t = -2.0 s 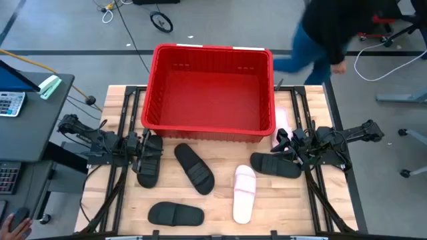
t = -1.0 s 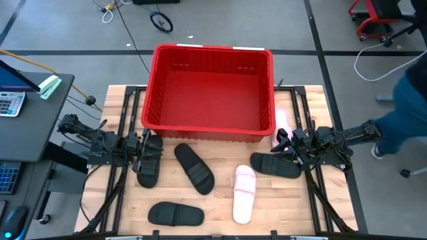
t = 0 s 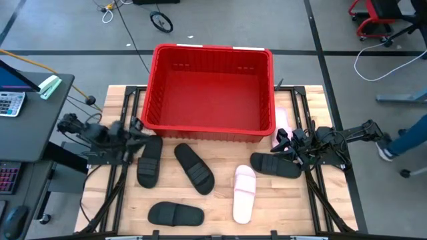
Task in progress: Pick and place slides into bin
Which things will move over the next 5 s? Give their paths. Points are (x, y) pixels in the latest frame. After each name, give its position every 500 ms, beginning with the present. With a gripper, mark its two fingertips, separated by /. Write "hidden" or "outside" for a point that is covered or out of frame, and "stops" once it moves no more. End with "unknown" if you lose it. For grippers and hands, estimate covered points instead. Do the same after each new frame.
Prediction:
left gripper: (152, 135)/(151, 140) (113, 105)/(111, 111) (145, 119)/(145, 125) (154, 111)/(153, 116) (157, 115)/(157, 119) (159, 117)/(158, 121) (161, 119)/(160, 123) (162, 120)/(161, 124) (163, 121)/(163, 125) (166, 124)/(165, 128) (168, 126)/(167, 129)
right gripper: (270, 151)/(273, 156) (270, 149)/(272, 154) (284, 125)/(284, 131) (301, 111)/(302, 117) (261, 165)/(266, 170) (268, 164)/(273, 171) (275, 163)/(280, 171) (276, 153)/(285, 159) (276, 145)/(288, 149) (275, 144)/(288, 146) (276, 142)/(287, 145)

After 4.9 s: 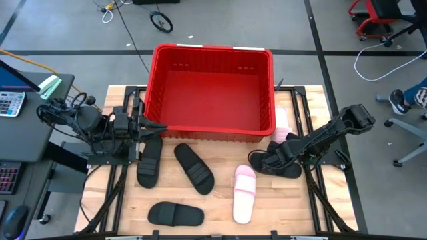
pink slide sandal: (282, 130) (282, 130) (282, 134) (278, 151) (257, 127) hidden hidden hidden hidden hidden (246, 97)
right gripper: (275, 143)/(288, 145) (277, 142)/(284, 144) (276, 142)/(282, 145) (272, 154)/(278, 158) (277, 138)/(280, 141) (265, 124)/(268, 126) (253, 110)/(257, 112) (242, 95)/(246, 97) (240, 98)/(247, 100) (239, 100)/(248, 103) (239, 101)/(250, 104)

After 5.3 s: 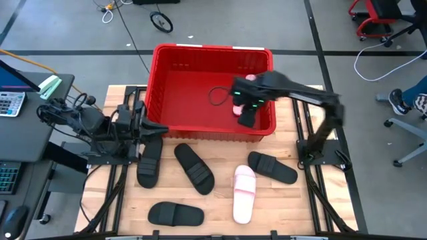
pink slide sandal: (244, 194) (244, 194) (244, 194) (244, 194) (244, 194) (241, 196) (241, 210) (229, 182) (225, 173) stops
left gripper: (169, 128)/(169, 131) (177, 130)/(176, 137) (179, 132)/(178, 138) (179, 133)/(178, 139) (179, 136)/(178, 141) (179, 138)/(178, 143) (181, 148)/(179, 152) (190, 158)/(186, 166) (201, 154)/(193, 162) (207, 152)/(198, 157) (207, 149)/(200, 153)
right gripper: (238, 99)/(252, 104) (267, 148)/(274, 157) (250, 191)/(256, 202) (240, 200)/(250, 208) (235, 197)/(248, 203) (236, 197)/(244, 201) (236, 199)/(240, 203) (223, 176)/(227, 181) (219, 168)/(222, 173) (217, 166)/(220, 172) (216, 165)/(220, 171)

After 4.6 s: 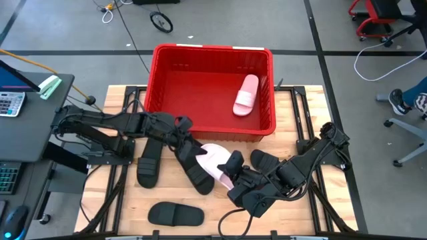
pink slide sandal: (223, 171) (223, 173) (224, 175) (234, 145) (229, 124) (224, 103) (221, 88) (229, 92) stops
left gripper: (208, 151)/(199, 157) (207, 149)/(201, 153) (207, 149)/(202, 153) (211, 125)/(207, 129) (213, 114)/(209, 117) (215, 103)/(211, 105) (219, 96)/(215, 98) (226, 103)/(223, 106) (230, 100)/(226, 104) (233, 97)/(230, 103) (236, 95)/(234, 102)
right gripper: (217, 166)/(220, 171) (216, 165)/(220, 171) (220, 162)/(222, 179) (236, 181)/(235, 191) (243, 167)/(241, 176) (251, 152)/(246, 161) (259, 141)/(254, 149) (267, 141)/(266, 151) (272, 147)/(276, 159) (274, 150)/(280, 163) (274, 152)/(280, 164)

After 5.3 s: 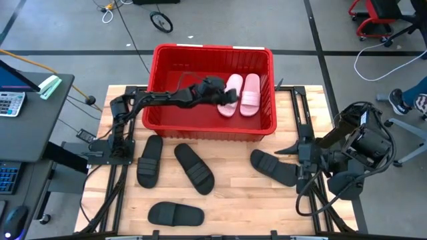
black slide sandal: (274, 168) (274, 168) (274, 168) (274, 168) (274, 168) (274, 168) (273, 168) (272, 168) (273, 179) (275, 199) (279, 183)
left gripper: (238, 94)/(237, 101) (253, 65)/(251, 71) (223, 57)/(223, 64) (188, 95)/(186, 102) (185, 173)/(179, 176) (206, 209)/(198, 213) (218, 219)/(210, 223) (217, 215)/(213, 224) (223, 206)/(221, 216) (233, 197)/(228, 205) (243, 182)/(238, 186)
right gripper: (274, 153)/(280, 165) (280, 172)/(276, 183) (280, 173)/(271, 186) (280, 173)/(268, 187) (281, 173)/(271, 187) (281, 170)/(272, 185) (277, 167)/(266, 180) (271, 165)/(264, 173) (271, 176)/(268, 182) (274, 195)/(273, 201) (277, 181)/(277, 188)

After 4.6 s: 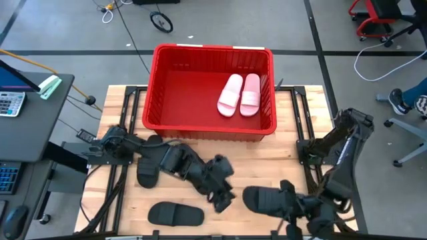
black slide sandal: (275, 203) (280, 179) (284, 155) (286, 135) (277, 136) (270, 130) (254, 117) (213, 87) (198, 62) (203, 48) (205, 63)
left gripper: (235, 195)/(230, 203) (246, 178)/(240, 181) (256, 162)/(251, 160) (264, 145)/(260, 142) (261, 132)/(258, 136) (258, 122)/(255, 129) (245, 112)/(243, 118) (212, 83)/(210, 89) (194, 59)/(192, 64) (197, 46)/(195, 52) (205, 62)/(202, 67)
right gripper: (274, 199)/(274, 205) (278, 177)/(277, 183) (282, 155)/(281, 161) (283, 136)/(282, 143) (275, 136)/(273, 142) (273, 129)/(269, 137) (275, 125)/(269, 138) (276, 127)/(272, 135) (276, 127)/(272, 135) (276, 124)/(272, 132) (275, 121)/(273, 130)

